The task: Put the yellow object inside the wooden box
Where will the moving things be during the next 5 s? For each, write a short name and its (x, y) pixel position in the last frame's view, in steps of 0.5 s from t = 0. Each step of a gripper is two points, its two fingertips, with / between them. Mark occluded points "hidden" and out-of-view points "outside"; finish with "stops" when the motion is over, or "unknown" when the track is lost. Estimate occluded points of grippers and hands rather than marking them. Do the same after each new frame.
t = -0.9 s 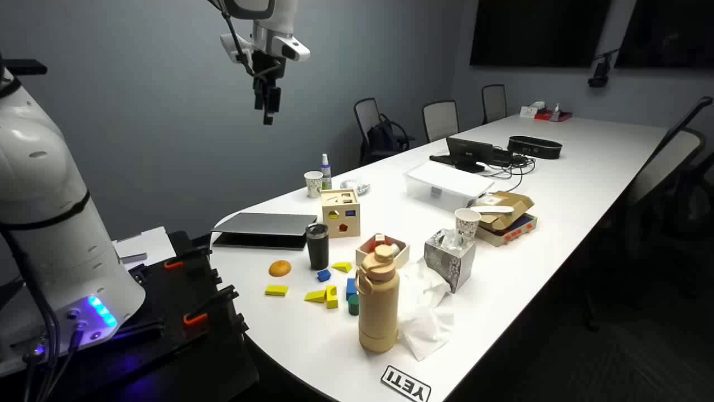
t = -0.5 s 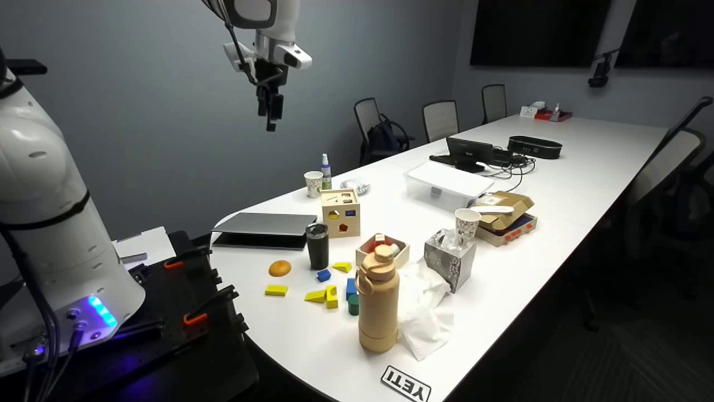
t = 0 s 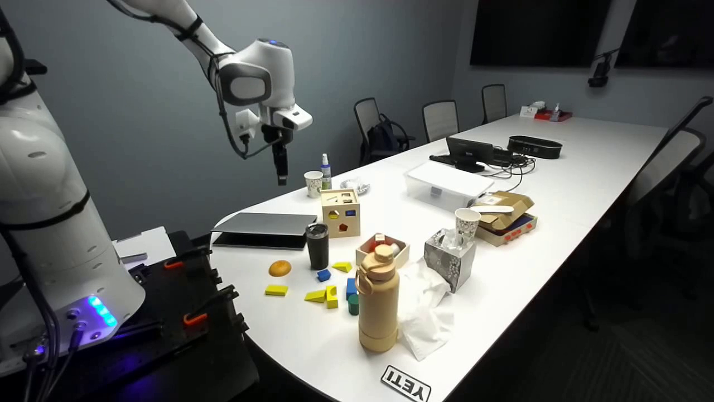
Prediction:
orange-yellow bun-shaped object: (280, 268) (280, 268) (280, 268) (280, 268) (280, 268) (280, 268) (280, 268) (293, 237) (306, 205) (337, 207) (369, 209)
gripper: (283, 184)/(280, 168) (266, 229)/(268, 213) (259, 257)/(261, 241) (272, 269)/(273, 253) (279, 274)/(280, 259) (282, 273)/(282, 259) (282, 272)/(283, 260) (288, 252)/(288, 240) (309, 210)/(306, 200) (346, 198)/(341, 189) (373, 213)/(367, 204)

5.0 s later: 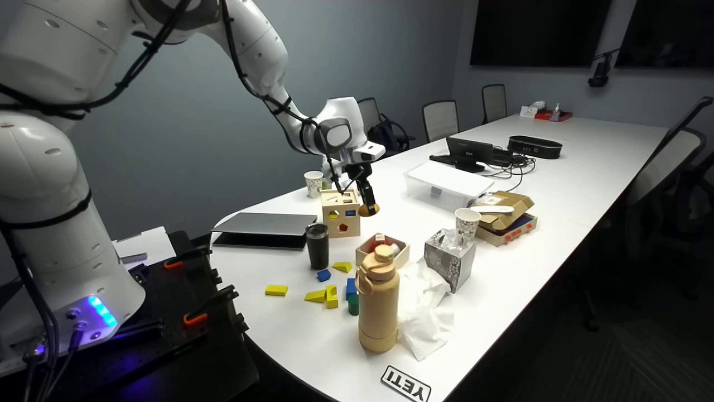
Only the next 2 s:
orange-yellow bun-shaped object: (369, 209) (383, 232) (386, 240) (389, 246) (392, 251)
gripper: (373, 213)/(367, 204) (387, 236)/(382, 227) (390, 244)/(385, 235) (394, 244)/(389, 234) (398, 236)/(393, 225)

